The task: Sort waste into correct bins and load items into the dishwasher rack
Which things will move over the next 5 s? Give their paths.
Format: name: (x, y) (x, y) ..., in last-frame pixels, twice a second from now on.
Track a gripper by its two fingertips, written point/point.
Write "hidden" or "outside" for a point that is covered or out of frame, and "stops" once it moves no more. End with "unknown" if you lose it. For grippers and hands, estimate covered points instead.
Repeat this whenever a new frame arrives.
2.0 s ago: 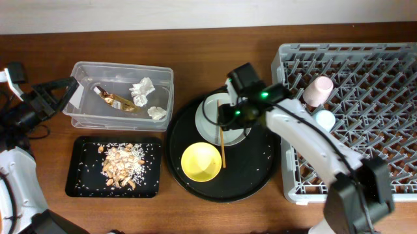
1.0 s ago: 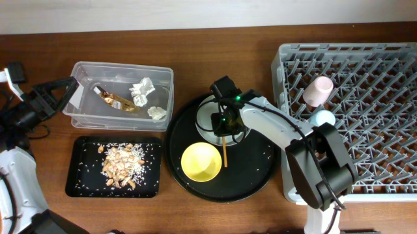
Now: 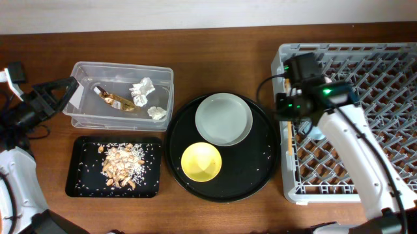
wooden chopstick: (289, 116) (298, 119) (295, 127) stops
robot's right gripper: (289, 110)/(289, 110) (300, 114)/(301, 114) (292, 116)/(306, 117) (283, 100)/(296, 101) (233, 126)/(245, 124) (192, 175)/(201, 168) (192, 175)/(201, 166) (199, 180)/(207, 173) (187, 174)/(195, 166) (193, 185)/(202, 174) (200, 179)/(203, 175)

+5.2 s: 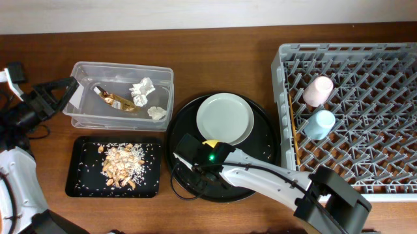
yellow bowl: (209, 158) (223, 162) (288, 140) (309, 131) (309, 144) (330, 142) (350, 118) (382, 87) (354, 64) (350, 77) (356, 89)
robot's right gripper: (202, 176)/(202, 176) (205, 177)/(205, 177) (280, 144)/(281, 144) (307, 130)/(307, 130) (309, 140)/(309, 140) (335, 143)/(335, 143) (353, 118)/(353, 118) (381, 89)/(381, 89) (356, 61)/(356, 61) (356, 73)/(356, 73) (376, 92)/(370, 100)

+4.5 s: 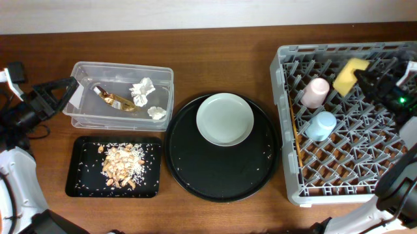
yellow bowl: (350, 77) (356, 89) (356, 94) stops
pale grey plate: (225, 119) (225, 119) (225, 119) (225, 119) (225, 119) (222, 119) (257, 112) (362, 122) (371, 115) (369, 115) (368, 125)
robot's right gripper: (356, 73)/(356, 73) (376, 92)/(370, 100) (393, 101)/(380, 122) (306, 85)/(332, 94) (238, 120)/(265, 116) (243, 126)/(244, 126) (292, 102)/(292, 102) (396, 106)/(396, 106) (402, 95)/(402, 95) (397, 94)/(398, 94) (382, 99)/(397, 93)

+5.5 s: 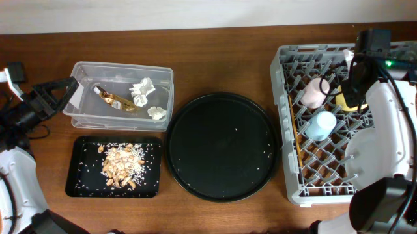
pale grey plate: (373, 162) (373, 162) (373, 162) (373, 161) (370, 150) (366, 133) stops
robot's right gripper: (356, 98)/(376, 93) (396, 116)/(408, 125) outside (389, 205)/(389, 205) (385, 176)/(384, 180) (387, 153)/(385, 162) (376, 154)/(373, 173) (361, 156)/(363, 171) (291, 112)/(314, 111) (281, 109)/(295, 107) (283, 119)/(289, 118)

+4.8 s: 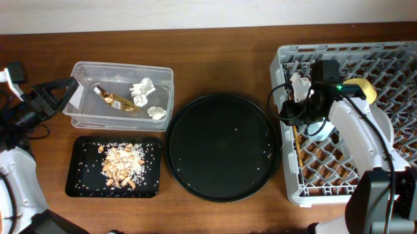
wooden chopstick: (295, 131) (295, 131) (286, 129) (282, 129) stops
yellow bowl: (356, 94) (356, 94) (346, 91) (342, 90) (342, 90) hidden hidden hidden hidden (342, 90) (342, 90)
pale grey plate: (366, 134) (366, 134) (356, 133) (352, 132) stops
grey dishwasher rack: (355, 123) (355, 123) (347, 120) (343, 119) stops
round black tray: (222, 147) (222, 147) (215, 147) stops
robot's right gripper: (280, 117)/(290, 116) (287, 119)/(288, 119) (274, 117)/(274, 117) (274, 117)/(274, 117) (274, 116)/(274, 116) (261, 108)/(290, 108) (265, 87)/(298, 87) (266, 87)/(298, 87) (326, 112)/(374, 104) (364, 193)/outside (313, 134)/(353, 131)

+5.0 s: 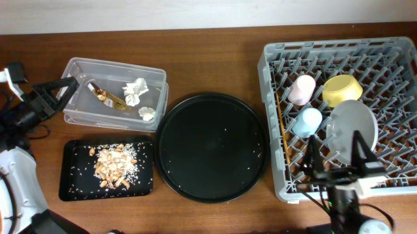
robot's left gripper: (78, 83)/(76, 80) (78, 83)/(76, 80) (78, 83)/(76, 80) (78, 83)/(76, 80) (78, 83)/(76, 80) (80, 83)/(78, 80) (133, 83)/(132, 81) (147, 88)/(165, 78) (86, 105)/(121, 87) (97, 151)/(126, 136) (101, 158)/(130, 144)
robot's right gripper: (313, 134)/(353, 131) (293, 139)/(326, 138) (297, 141)/(331, 141) stops

